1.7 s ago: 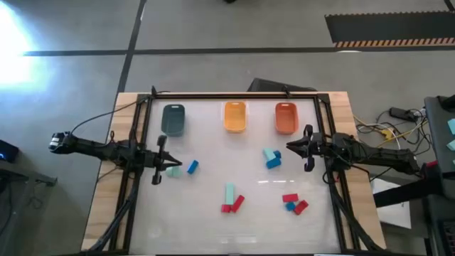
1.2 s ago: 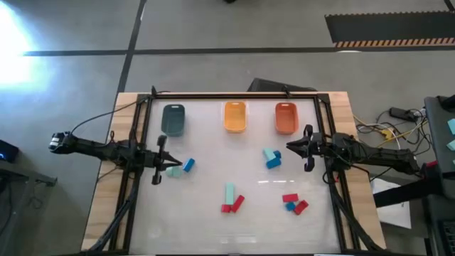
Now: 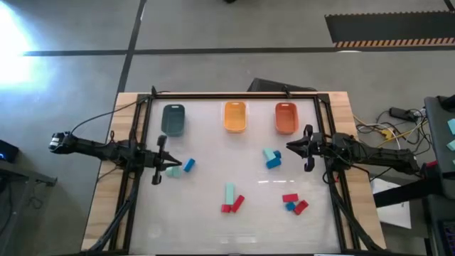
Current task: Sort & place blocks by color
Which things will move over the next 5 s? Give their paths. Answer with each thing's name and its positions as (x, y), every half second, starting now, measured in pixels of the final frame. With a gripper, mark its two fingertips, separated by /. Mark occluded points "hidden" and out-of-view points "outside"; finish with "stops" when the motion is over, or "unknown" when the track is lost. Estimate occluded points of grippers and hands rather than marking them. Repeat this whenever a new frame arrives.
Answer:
robot's left gripper: (183, 165)/(183, 165) (181, 161)/(181, 161) (167, 150)/(167, 150) (166, 149)/(166, 149) (183, 130)/(183, 130) (188, 145)/(188, 145) (188, 162)/(188, 162) (188, 163)/(195, 168) (188, 162)/(193, 167) (193, 160)/(196, 164) (220, 136)/(222, 140)
robot's right gripper: (286, 148)/(286, 146) (286, 147)/(286, 146) (286, 147)/(286, 145) (293, 134)/(293, 132) (301, 128)/(301, 126) (304, 123)/(304, 121) stops

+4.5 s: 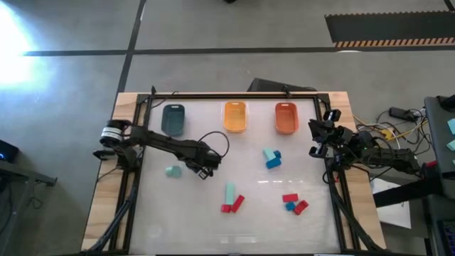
blue rectangular block: hidden hidden (240, 107) hidden hidden (237, 117) stops
robot's left gripper: (193, 160)/(196, 164) (220, 136)/(222, 140) (236, 106)/(239, 111) (236, 111)/(239, 115) (235, 109)/(240, 115) (236, 114)/(241, 123) (224, 122)/(227, 132) (216, 119)/(219, 129) (215, 122)/(219, 132) stops
robot's right gripper: (303, 123)/(304, 121) (303, 123)/(304, 121) (303, 122)/(304, 120) (303, 122)/(304, 120) (303, 122)/(304, 120) (302, 123)/(302, 121) (298, 125)/(299, 123) (284, 120)/(285, 118) (277, 130)/(278, 129) (275, 142)/(276, 141) (266, 146)/(273, 141)

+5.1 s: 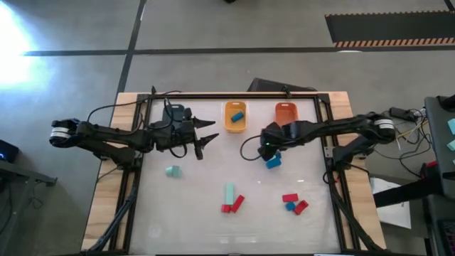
mint green block: (269, 154) (269, 154) (269, 154) hidden hidden (254, 139) (248, 141) (243, 145) stops
robot's left gripper: (215, 123)/(218, 133) (215, 124)/(218, 134) (215, 124)/(218, 134) (215, 124)/(218, 134) (215, 124)/(218, 134) (215, 124)/(218, 134) (225, 142)/(226, 152) (238, 150)/(240, 160) (245, 144)/(247, 153) (244, 140)/(246, 150) (246, 144)/(247, 150)
robot's right gripper: (268, 148)/(276, 142) (266, 154)/(275, 146) (266, 154)/(275, 147) (263, 154)/(270, 149) (263, 151)/(267, 148) (247, 139)/(250, 135) (246, 142)/(247, 137) (241, 147)/(241, 141) stops

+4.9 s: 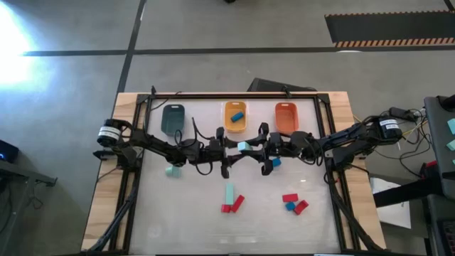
mint green block: (245, 147) (245, 147) (237, 142) (200, 130) hidden hidden (172, 120) stops
robot's left gripper: (245, 143)/(247, 151) (246, 144)/(247, 150) (237, 140)/(239, 145) (198, 128)/(203, 131) (172, 121)/(177, 123) (167, 118)/(173, 121) (173, 118)/(181, 122) (206, 143)/(211, 151) (215, 149)/(219, 158) (212, 149)/(216, 159) (212, 149)/(215, 158)
robot's right gripper: (242, 150)/(241, 144) (241, 153)/(241, 141) (246, 147)/(247, 135) (255, 141)/(256, 130) (256, 134)/(259, 122) (257, 133)/(260, 122) (257, 137)/(259, 126) (261, 179)/(259, 170) (270, 182)/(274, 174) (281, 181)/(288, 172) (283, 174)/(285, 163)

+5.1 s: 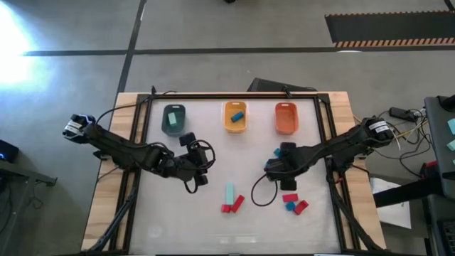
blue rectangular block: (274, 164) hidden hidden hidden hidden (237, 104) (234, 108) (232, 118) stops
robot's left gripper: (212, 148)/(215, 158) (212, 148)/(215, 158) (212, 148)/(215, 158) (212, 148)/(215, 158) (213, 148)/(216, 158) (211, 139)/(215, 149) (210, 139)/(215, 148) (209, 140)/(215, 149) (187, 157)/(194, 161) (173, 162)/(181, 165) (165, 165)/(176, 170)
robot's right gripper: (282, 173)/(282, 162) (276, 168)/(275, 157) (271, 167)/(268, 157) (271, 167)/(269, 159) (262, 164)/(261, 158) (236, 105)/(239, 101) (233, 106)/(236, 102) (233, 106)/(238, 101) (242, 115)/(245, 109) (249, 131)/(250, 125) (263, 142)/(264, 136)

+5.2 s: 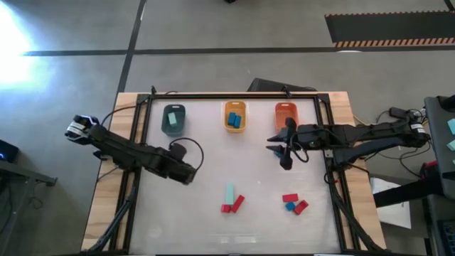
long red block: (237, 203) (237, 203) (237, 203) (237, 203) (237, 203) (237, 203) (237, 203) (243, 199) (250, 192) (264, 162) (281, 118)
robot's left gripper: (177, 162)/(187, 167) (185, 155)/(194, 162) (187, 156)/(196, 163) (212, 165)/(218, 176) (213, 165)/(219, 175) (213, 164)/(219, 175) (213, 163)/(219, 174) (214, 162)/(219, 174) (216, 160)/(221, 172) (216, 159)/(221, 172) (218, 154)/(223, 167)
robot's right gripper: (267, 147)/(268, 141) (279, 169)/(279, 165) (285, 193)/(285, 190) (288, 197)/(288, 195) (273, 199)/(272, 195) (253, 203)/(248, 192) (241, 205)/(235, 196) (239, 205)/(237, 201) (252, 198)/(250, 194) (266, 168)/(265, 164) (287, 115)/(290, 112)

